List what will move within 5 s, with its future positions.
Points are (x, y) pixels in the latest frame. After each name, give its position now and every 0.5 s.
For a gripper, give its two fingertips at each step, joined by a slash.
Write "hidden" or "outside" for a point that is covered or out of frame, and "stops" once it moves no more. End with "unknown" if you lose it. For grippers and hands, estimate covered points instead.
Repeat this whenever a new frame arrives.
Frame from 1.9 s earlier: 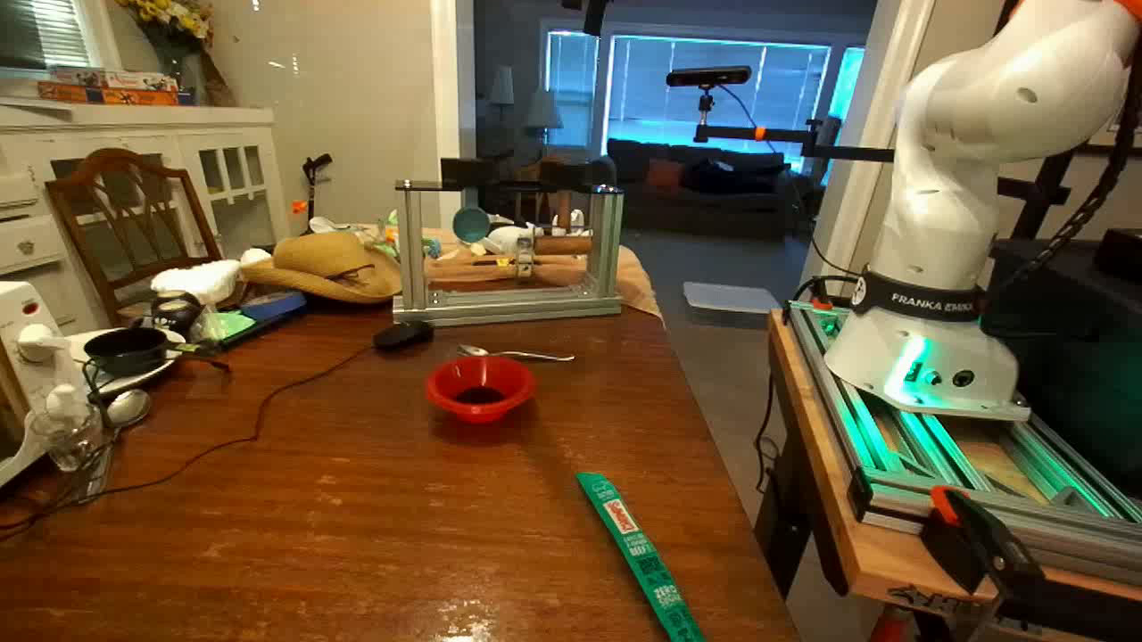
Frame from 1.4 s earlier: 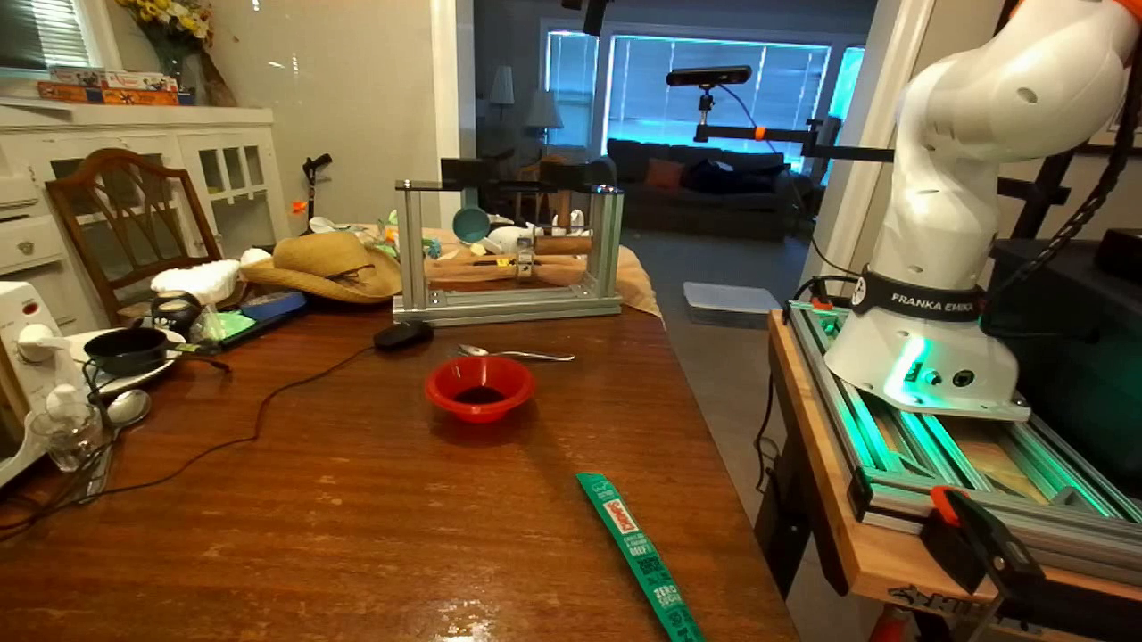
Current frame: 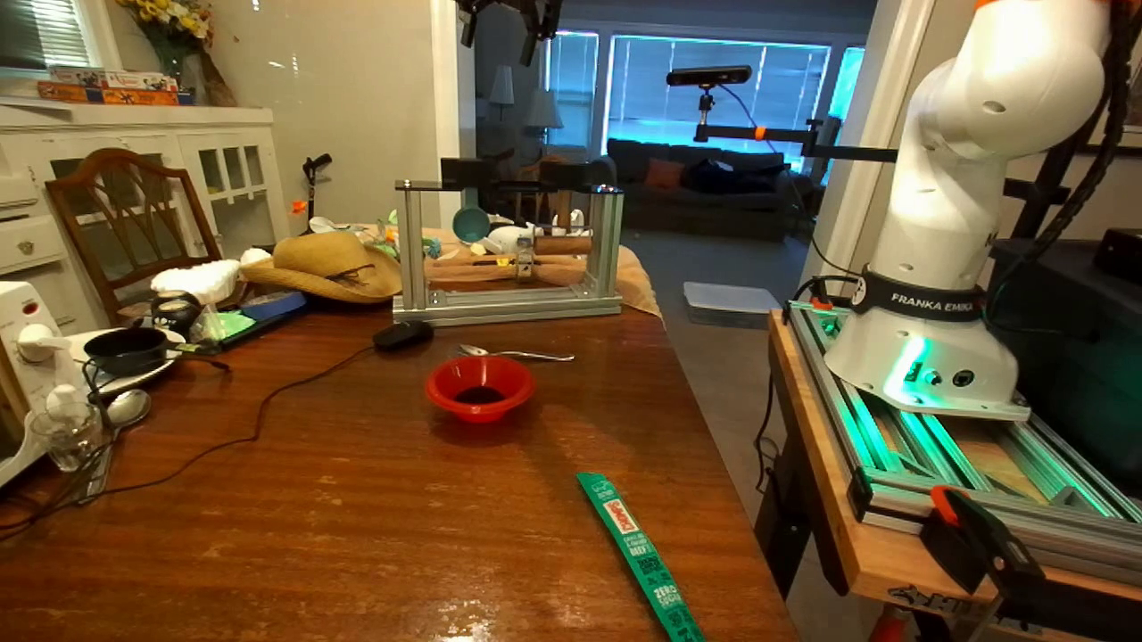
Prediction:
gripper: (523, 65)/(469, 48) (510, 85)/(458, 70) (506, 102)/(456, 89) (508, 112)/(459, 101) (507, 113)/(459, 102) (503, 129)/(455, 121) (495, 141)/(452, 135) (489, 151)/(456, 147) (493, 156)/(463, 154) stops

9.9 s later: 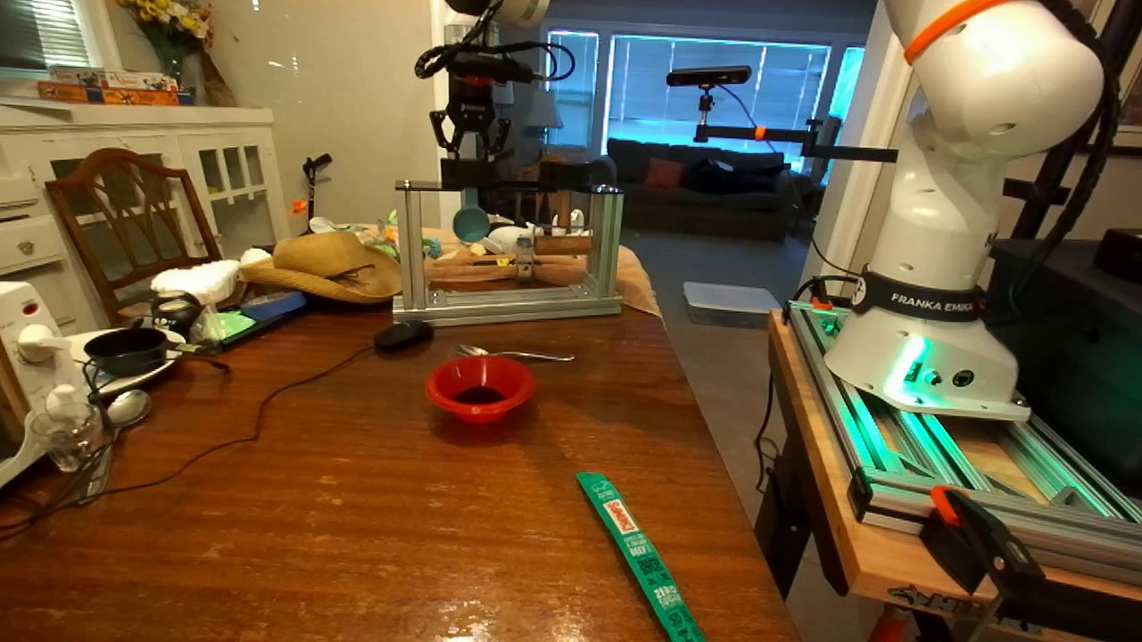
teal scoop with black grip block: (469, 200) (469, 200) (469, 200) (468, 203) (469, 209) (475, 234) (484, 257) (490, 243) (494, 235) (492, 243) (487, 264)
gripper: (484, 176)/(460, 175) (484, 175)/(460, 175) (483, 175)/(460, 174) (483, 177)/(459, 177) (484, 181)/(460, 181) (493, 216)/(468, 218) (499, 236)/(472, 239) (514, 206)/(485, 208) (510, 202)/(483, 202) (509, 203)/(482, 203) (505, 235)/(484, 237)

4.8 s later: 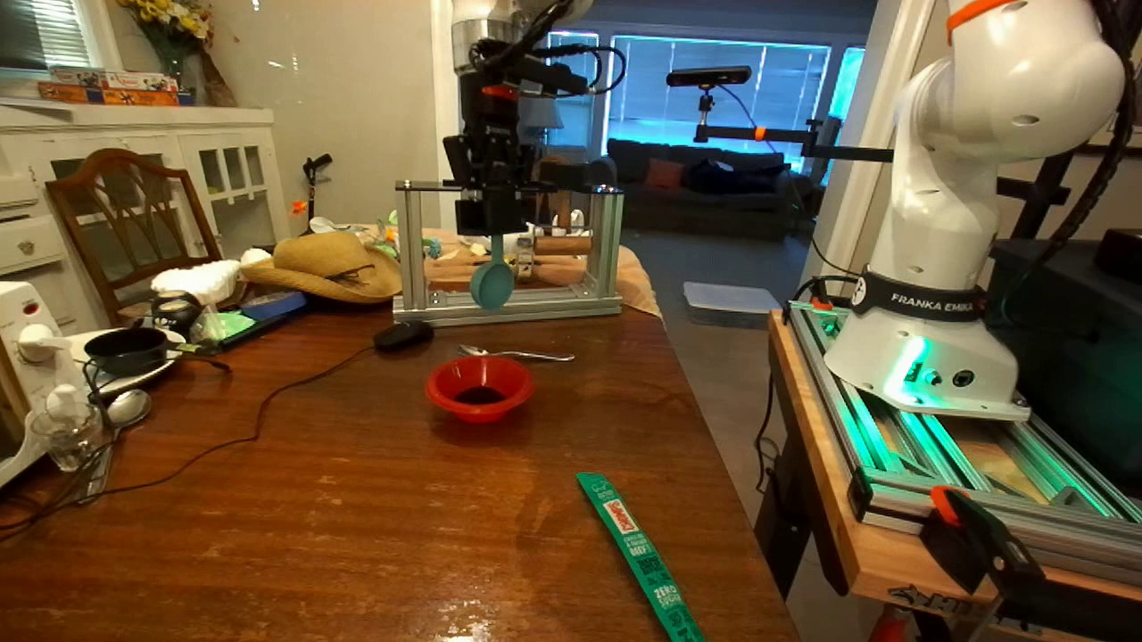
teal scoop with black grip block: (491, 255) (483, 276) (475, 298) (471, 326) (469, 346) (468, 352) (476, 354) (500, 357) (521, 356) (522, 349) (522, 332)
red bowl: (480, 389) (480, 389) (480, 389) (480, 389) (480, 389) (480, 389) (487, 390) (502, 393) (513, 397) stops
gripper: (508, 219)/(485, 221) (493, 255)/(474, 256) (492, 265)/(474, 266) (490, 292)/(473, 298) (482, 312)/(469, 322) (478, 316)/(466, 328) (487, 320)/(476, 332) (509, 323)/(499, 336) (528, 321)/(519, 334) (526, 309)/(515, 320) (522, 299)/(506, 307)

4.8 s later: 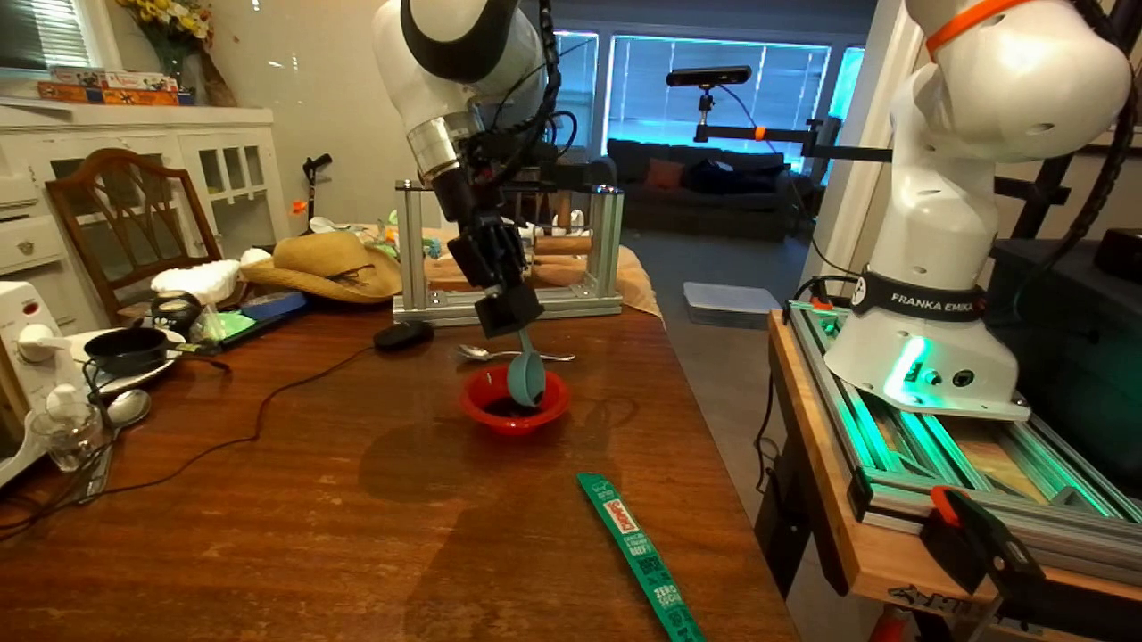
teal scoop with black grip block: (517, 344) (528, 315) (539, 286) (547, 257) (544, 230) (533, 206) (512, 193) (491, 181) (485, 171) (481, 162) (478, 153)
gripper: (522, 305)/(509, 314) (522, 287)/(503, 291) (541, 256)/(519, 258) (546, 226)/(521, 225) (544, 199)/(517, 196) (530, 179)/(500, 172) (510, 171)/(476, 160) (497, 166)/(461, 151) (491, 160)/(453, 142) (490, 159)/(452, 142) (497, 146)/(463, 130)

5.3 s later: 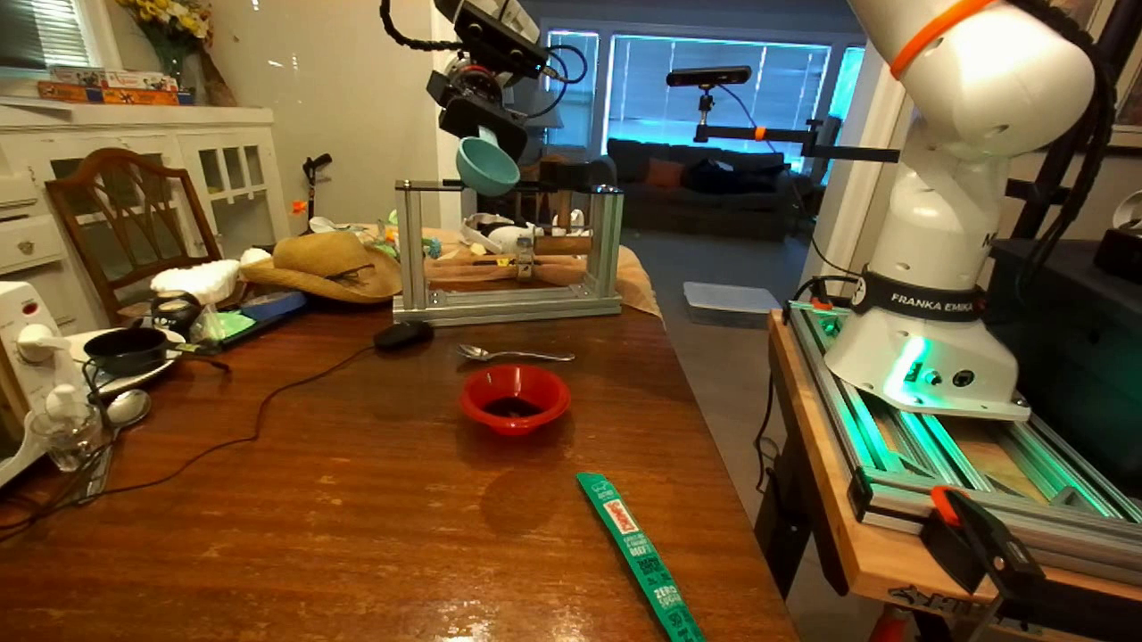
teal scoop with black grip block: (485, 143) (485, 185) (507, 227) (525, 263) (534, 286) (534, 306) (526, 327) (519, 336) (509, 339) (493, 342) (485, 344)
gripper: (504, 138)/(471, 122) (504, 175)/(474, 159) (519, 218)/(491, 206) (541, 239)/(515, 231) (545, 258)/(521, 253) (543, 276)/(519, 274) (534, 297)/(514, 299) (526, 304)/(507, 308) (519, 301)/(502, 306) (508, 306)/(490, 313) (505, 309)/(489, 316)

